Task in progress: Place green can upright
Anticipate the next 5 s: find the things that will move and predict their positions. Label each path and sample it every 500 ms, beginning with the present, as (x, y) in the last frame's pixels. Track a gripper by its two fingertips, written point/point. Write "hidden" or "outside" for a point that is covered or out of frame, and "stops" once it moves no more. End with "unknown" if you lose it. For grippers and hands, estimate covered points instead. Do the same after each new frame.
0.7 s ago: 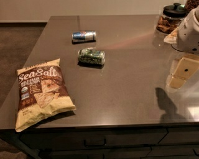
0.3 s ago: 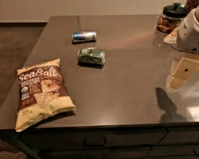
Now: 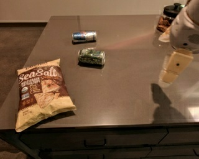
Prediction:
green can: (91, 57) (91, 57) (91, 57) (91, 57) (91, 57) (91, 57) (91, 57) (91, 58) (91, 56) (93, 51) (97, 48)
robot gripper with tan fingers: (163, 86)/(160, 39) (143, 74)/(146, 36) (118, 65)/(125, 34) (102, 64)/(110, 36) (93, 65)/(101, 38) (87, 67)/(96, 42) (81, 69)/(90, 45) (82, 68)/(89, 50) (83, 62)/(88, 50) (84, 57)/(89, 45) (87, 52)/(92, 41)

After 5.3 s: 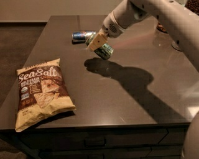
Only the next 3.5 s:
green can: (99, 47) (102, 44) (104, 43) (106, 42) (107, 43) (107, 44) (109, 45) (110, 46)
robot gripper with tan fingers: (89, 49)/(93, 38) (92, 45)/(96, 35) (94, 42)/(98, 32) (97, 39)/(101, 31) (99, 39)/(103, 32) (100, 40)/(105, 33) (101, 41)/(107, 34) (102, 42)/(109, 34)

